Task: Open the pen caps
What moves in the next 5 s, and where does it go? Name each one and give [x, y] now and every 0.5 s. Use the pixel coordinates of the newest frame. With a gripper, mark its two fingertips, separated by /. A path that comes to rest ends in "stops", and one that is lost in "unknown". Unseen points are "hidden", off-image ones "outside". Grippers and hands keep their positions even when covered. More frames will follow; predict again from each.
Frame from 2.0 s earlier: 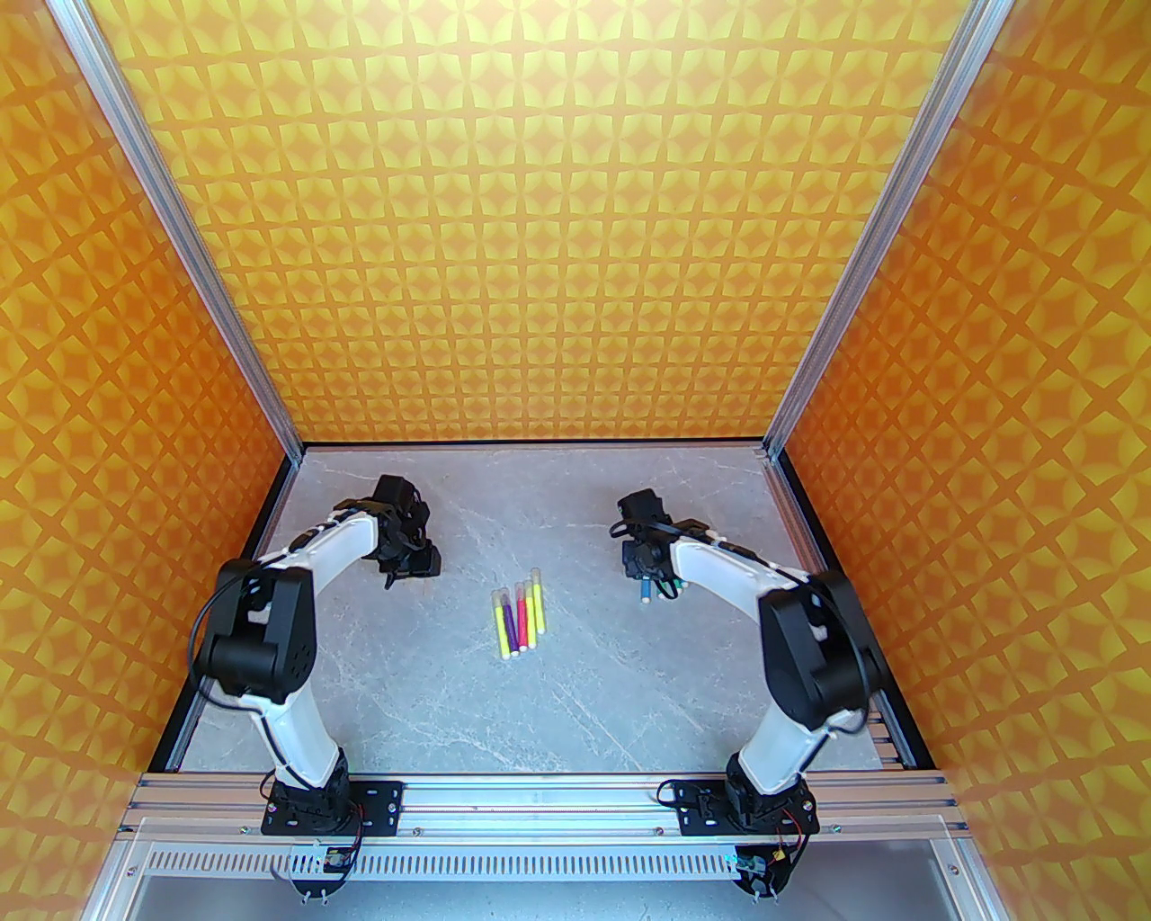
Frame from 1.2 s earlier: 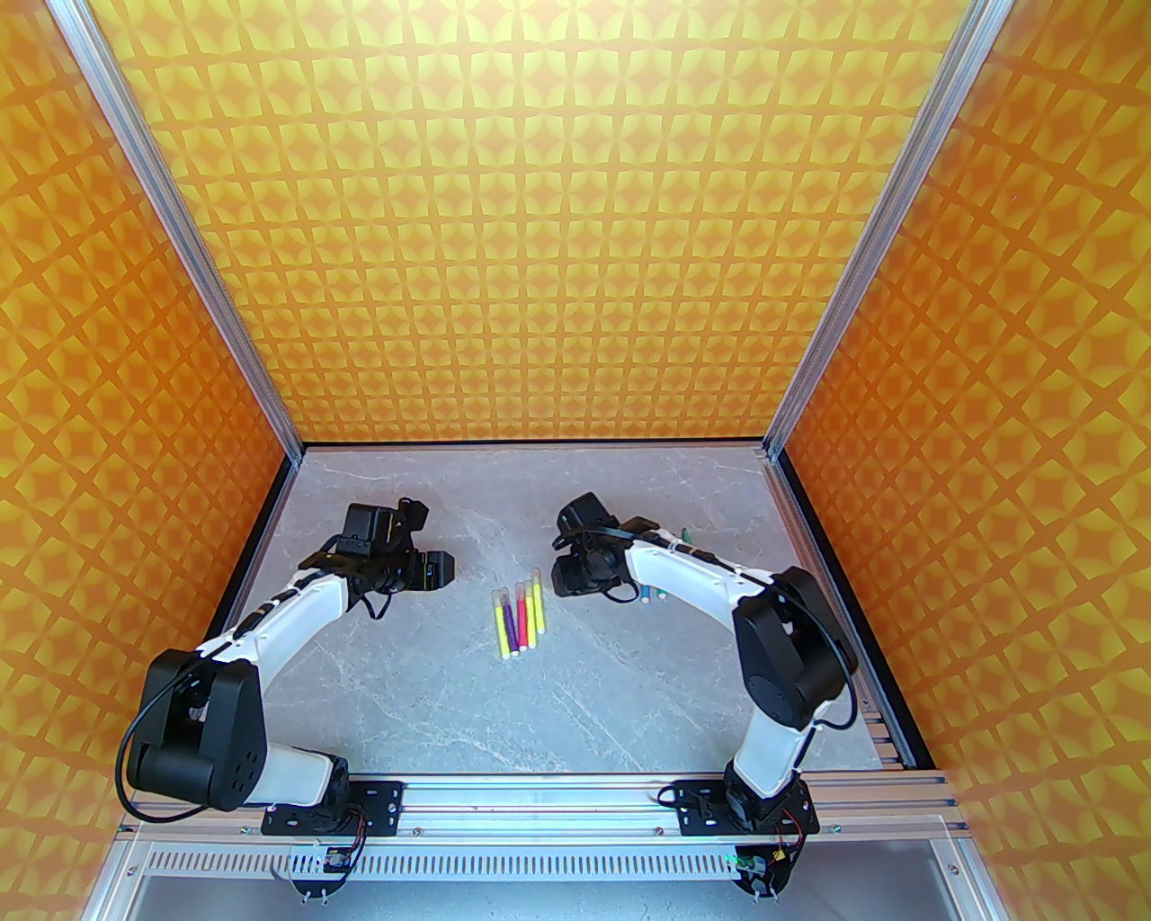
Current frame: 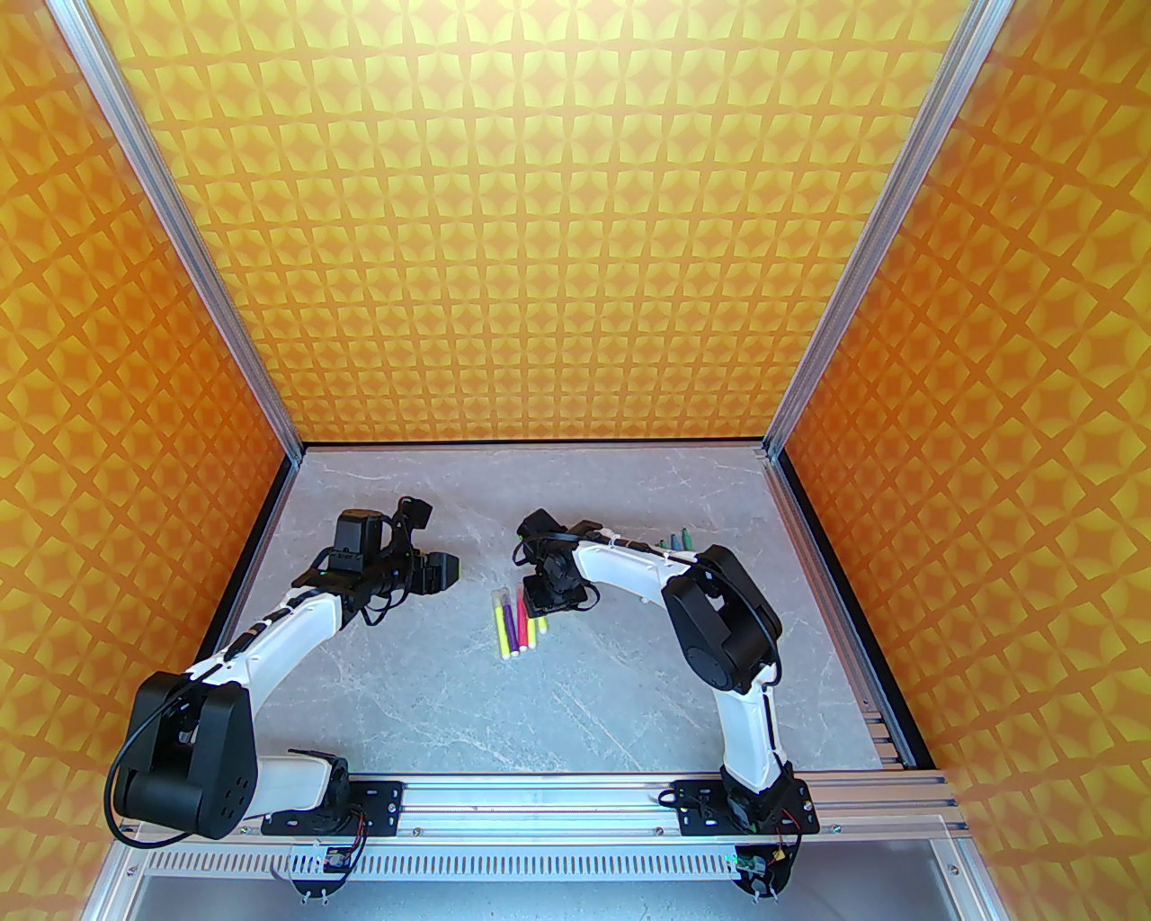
yellow highlighter pen: [538, 604] [547, 601] [550, 599] [546, 581] [525, 570] [505, 571] [502, 574] [503, 577] [504, 579] [508, 582] [513, 586]
left gripper: [457, 567]/[451, 574] [457, 567]/[451, 574] [457, 567]/[451, 574] [469, 561]/[466, 568] [480, 555]/[481, 562] [492, 554]/[494, 561] [495, 553]/[497, 559] stops
right gripper: [534, 606]/[547, 604] [540, 606]/[554, 603] [547, 604]/[556, 603] [544, 591]/[551, 588] [526, 584]/[532, 582] [506, 583]/[511, 581] [502, 585]/[508, 583] [502, 589]/[508, 586] [502, 592]/[509, 588] [507, 594]/[515, 591] [513, 597]/[520, 593]

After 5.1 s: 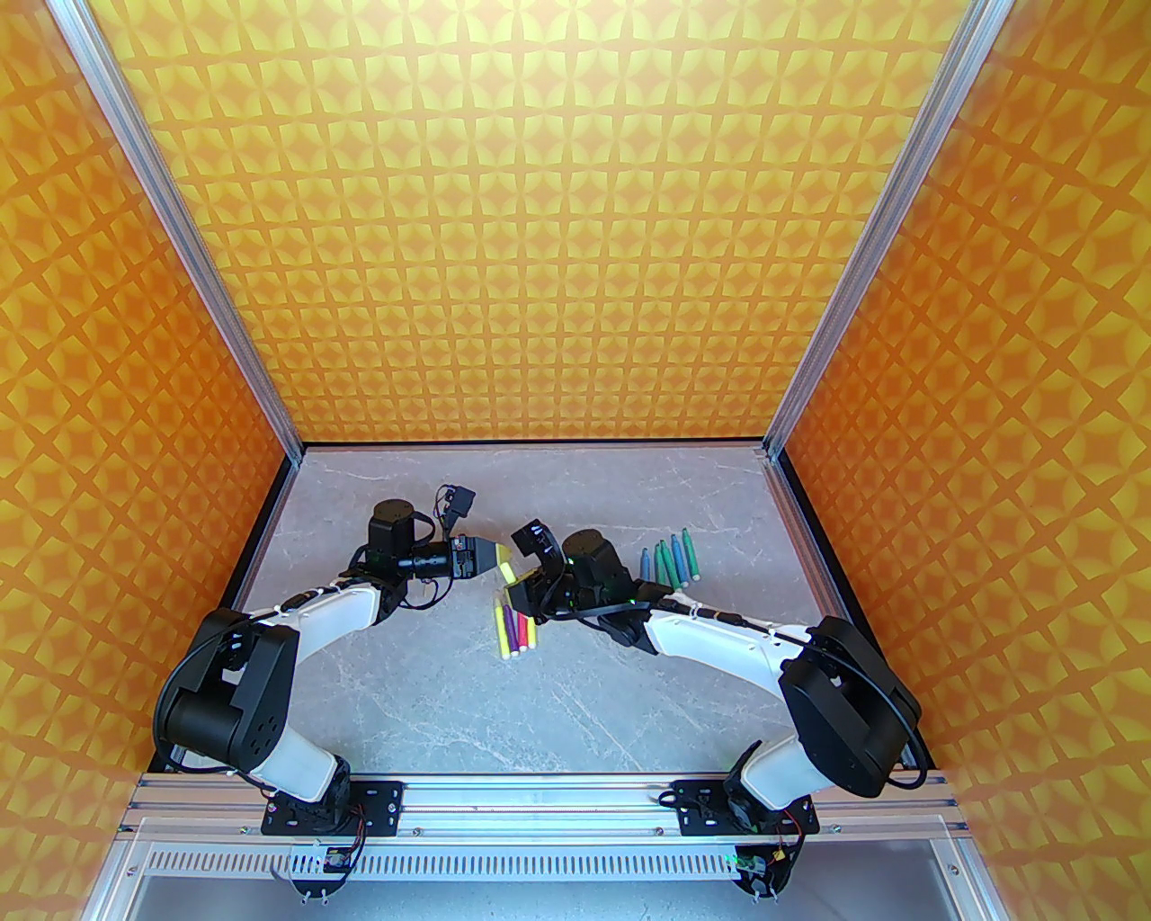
yellow highlighter pen: [514, 586] [523, 606] [545, 612] [595, 574] hidden hidden hidden hidden hidden hidden hidden
clear pen cap: [500, 554] [491, 538] [480, 531] hidden hidden hidden hidden hidden hidden hidden hidden
left gripper: [504, 552]/[505, 556] [495, 534]/[495, 538] [482, 529]/[482, 532] [460, 559]/[459, 565] [451, 568]/[448, 572] [442, 577]/[438, 580] [438, 584]/[431, 586] [440, 586]/[429, 588] [443, 582]/[432, 585] [450, 570]/[441, 576] [450, 570]/[442, 576]
right gripper: [514, 597]/[522, 594] [527, 617]/[534, 613] [545, 622]/[552, 619] [593, 590]/[601, 588] [608, 589]/[615, 587] [622, 587]/[630, 585] [633, 586]/[640, 585] [636, 586]/[643, 585] [634, 586]/[646, 585] [633, 585]/[647, 583] [600, 590]/[614, 587]

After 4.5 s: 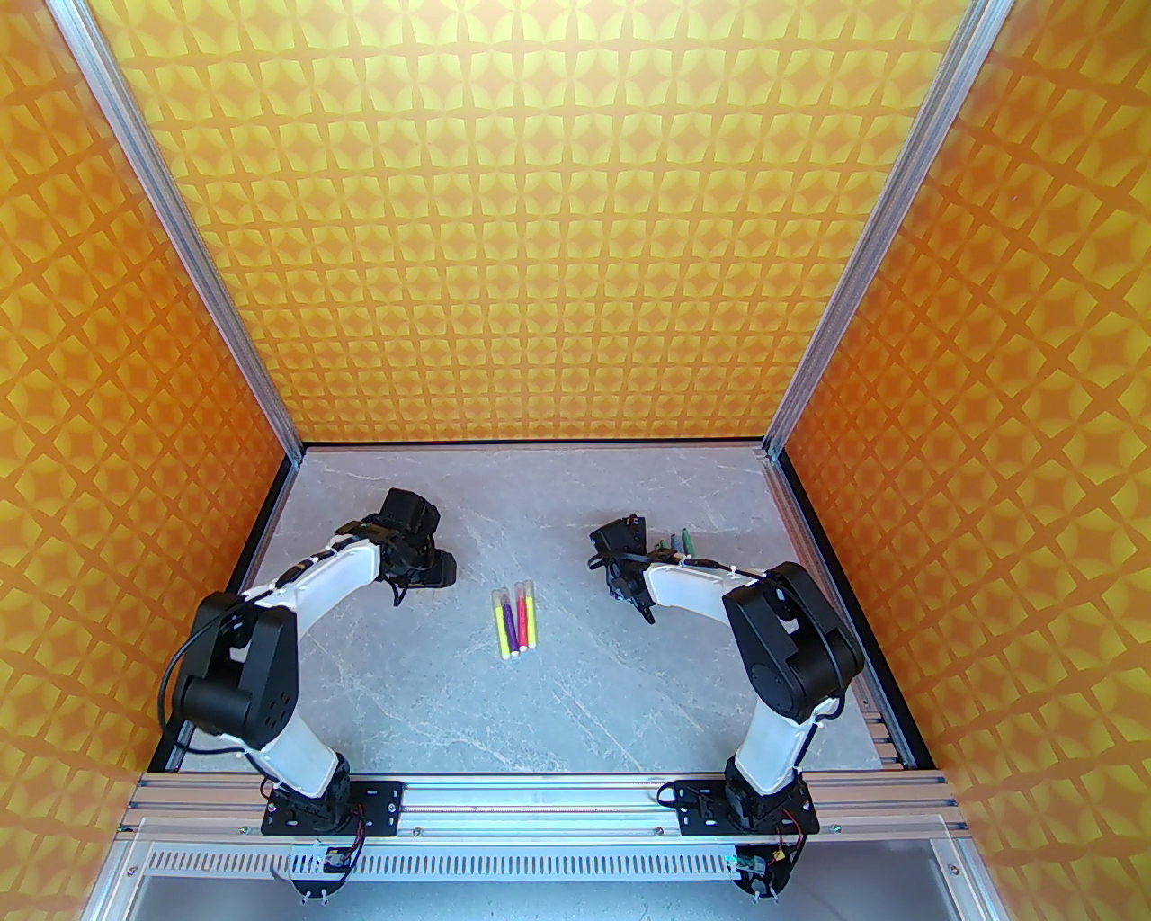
yellow highlighter pen: [530, 617] [530, 617] [530, 617] [530, 617] [530, 617] [535, 617] [540, 617] [542, 615] [542, 612] [535, 598] [524, 593]
clear pen cap: [529, 590] [529, 590] [529, 590] hidden hidden hidden hidden hidden hidden [525, 571] [514, 565]
left gripper: [450, 570]/[441, 576] [450, 570]/[442, 576] [450, 570]/[444, 577] [450, 574]/[444, 581] [450, 578]/[444, 586] [450, 580]/[444, 587] [449, 581]/[443, 589] [446, 583]/[441, 590] [449, 581]/[444, 588] [463, 571]/[460, 578] [476, 563]/[475, 571]
right gripper: [633, 585]/[647, 583] [600, 590]/[614, 587] [568, 594]/[580, 591] [547, 605]/[560, 602] [530, 616]/[543, 614] [530, 621]/[543, 618] [534, 622]/[547, 618] [538, 620]/[547, 617] [539, 617]/[546, 614] [536, 607]/[543, 604] [525, 603]/[532, 600]

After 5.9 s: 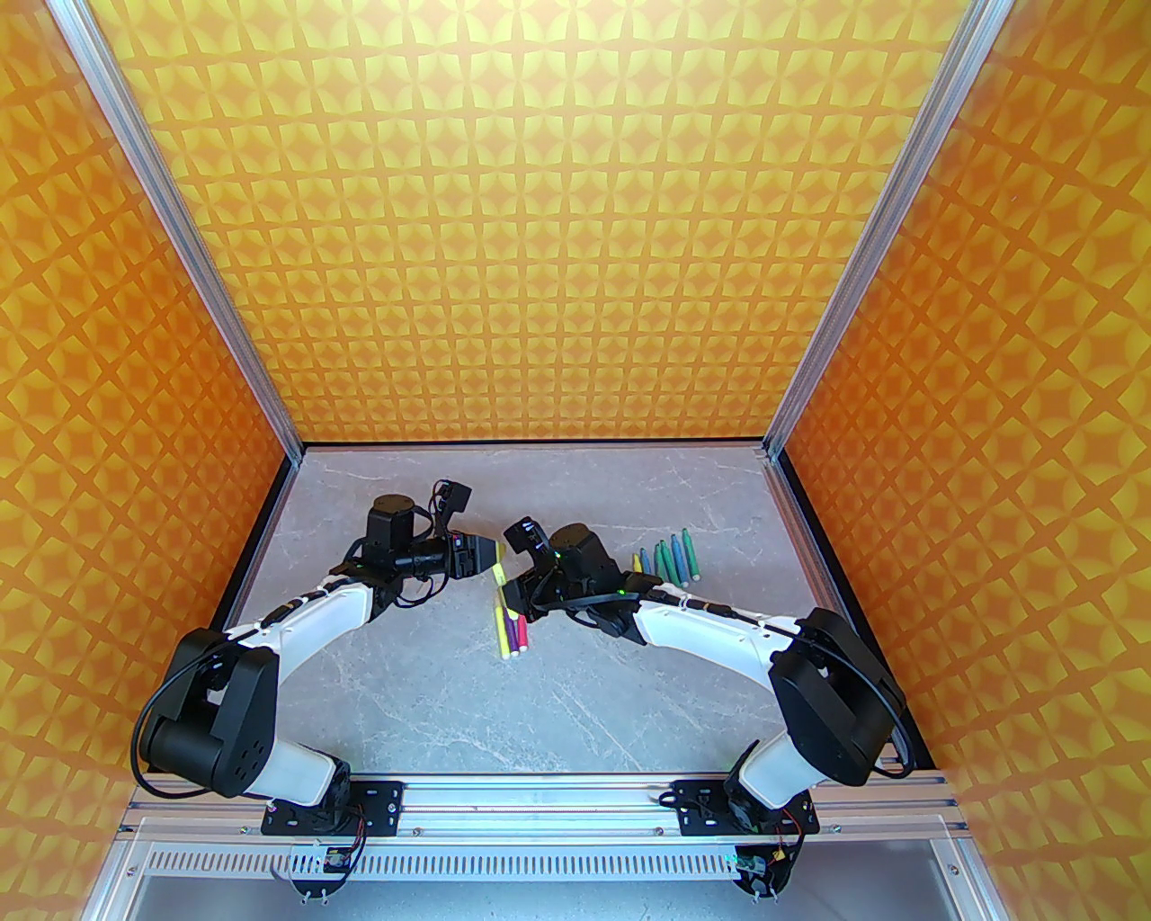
yellow highlighter pen: [504, 583] [505, 584] [507, 586] [510, 587] [513, 588] [537, 593] [562, 598] hidden hidden hidden hidden
left gripper: [500, 550]/[502, 559] [503, 549]/[505, 556] [505, 549]/[506, 555] [506, 550]/[507, 555] [507, 550]/[507, 554] [494, 546]/[494, 550] [481, 542]/[481, 546] [464, 567]/[461, 571] [452, 582]/[447, 585] stops
right gripper: [505, 595]/[513, 594] [507, 595]/[514, 594] [509, 597]/[516, 595] [511, 599]/[518, 596] [513, 601]/[520, 597] [537, 607]/[544, 604] [562, 614]/[569, 610] [588, 598]/[595, 596] [605, 595]/[612, 593] [621, 594]/[628, 592] [628, 592]/[635, 591]

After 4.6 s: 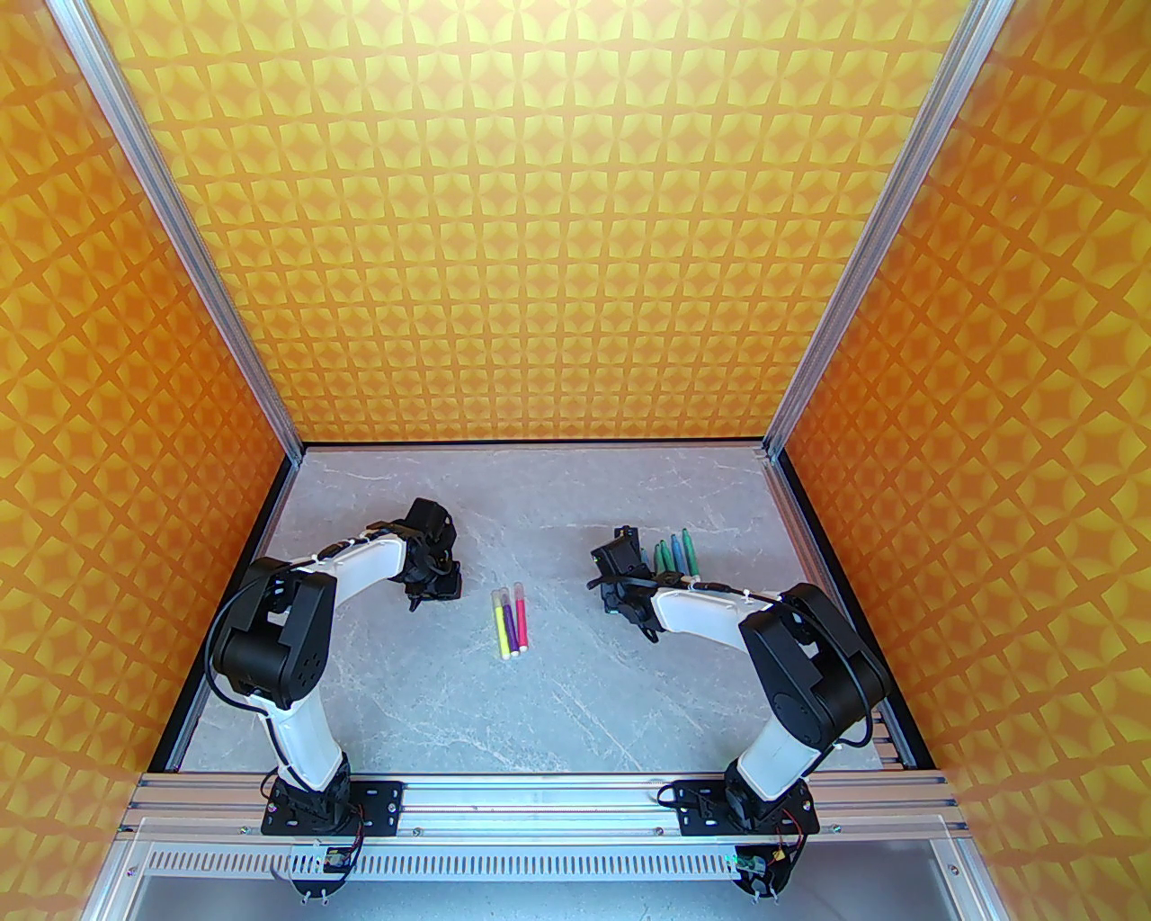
right gripper: [624, 594]/[631, 592] [629, 592]/[636, 590] [626, 592]/[639, 590] [621, 590]/[633, 588] [595, 585]/[608, 583] [540, 599]/[552, 595] [530, 608]/[542, 604] [520, 617]/[533, 613] [519, 622]/[531, 618] [526, 623]/[538, 620] [529, 622]/[538, 619]

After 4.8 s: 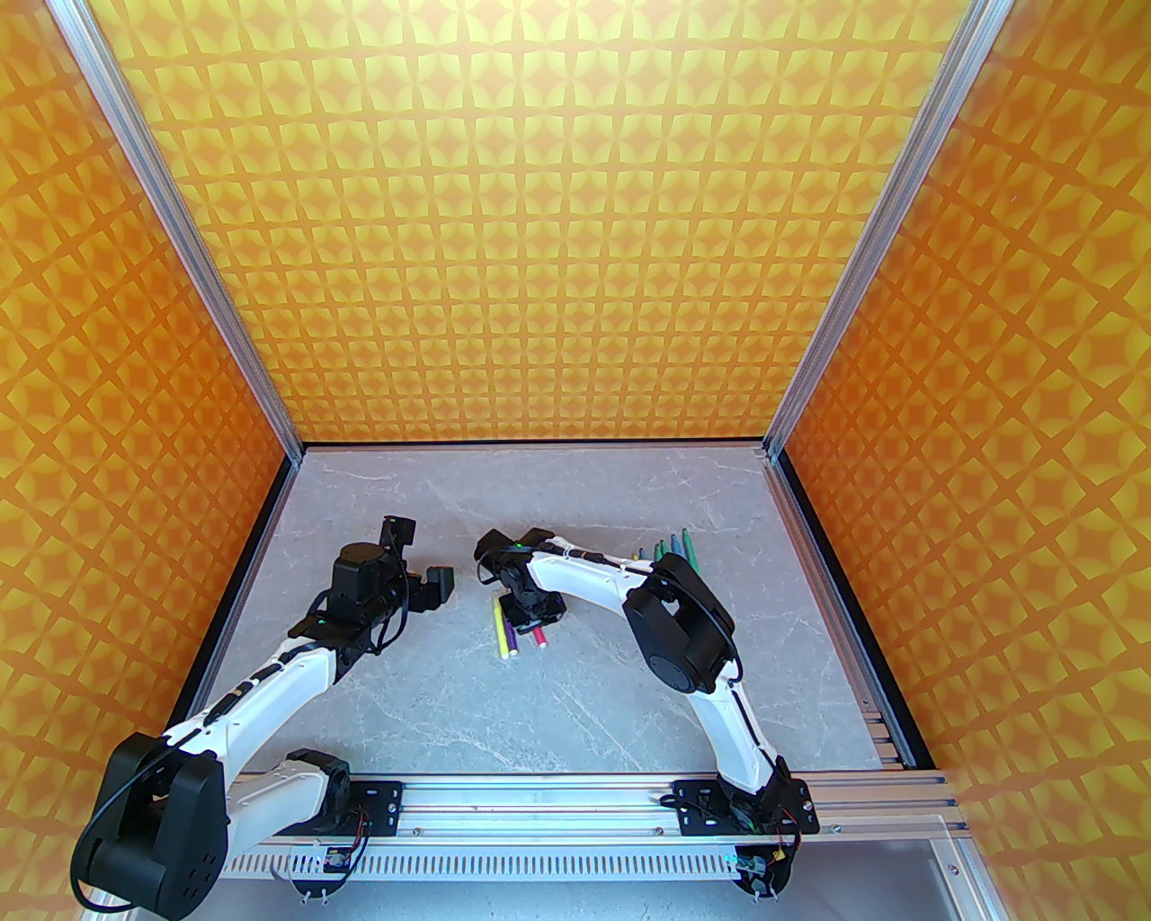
pink highlighter pen: [532, 619] [534, 617] [541, 604] [523, 581] [518, 586] [513, 590] [513, 591] [513, 590] [514, 591] [521, 601] [539, 610]
clear pen cap: hidden hidden hidden [514, 552] [510, 558] [505, 563] [507, 563] [506, 561] [506, 560] [504, 557] [492, 546]
left gripper: [451, 579]/[446, 586] [453, 579]/[448, 586] [478, 572]/[475, 581] [507, 567]/[507, 576] [511, 563]/[511, 571] [514, 559]/[514, 567] [513, 559]/[513, 564] [511, 558]/[511, 561] [510, 557]/[510, 560] [506, 553]/[506, 557] [494, 543]/[494, 547]
right gripper: [529, 622]/[538, 619] [530, 622]/[540, 619] [541, 612]/[549, 608] [525, 595]/[532, 592] [519, 599]/[526, 596] [513, 603]/[520, 599] [511, 605]/[519, 601] [512, 605]/[519, 601] [513, 605]/[521, 601] [522, 616]/[530, 612] [542, 628]/[550, 625]

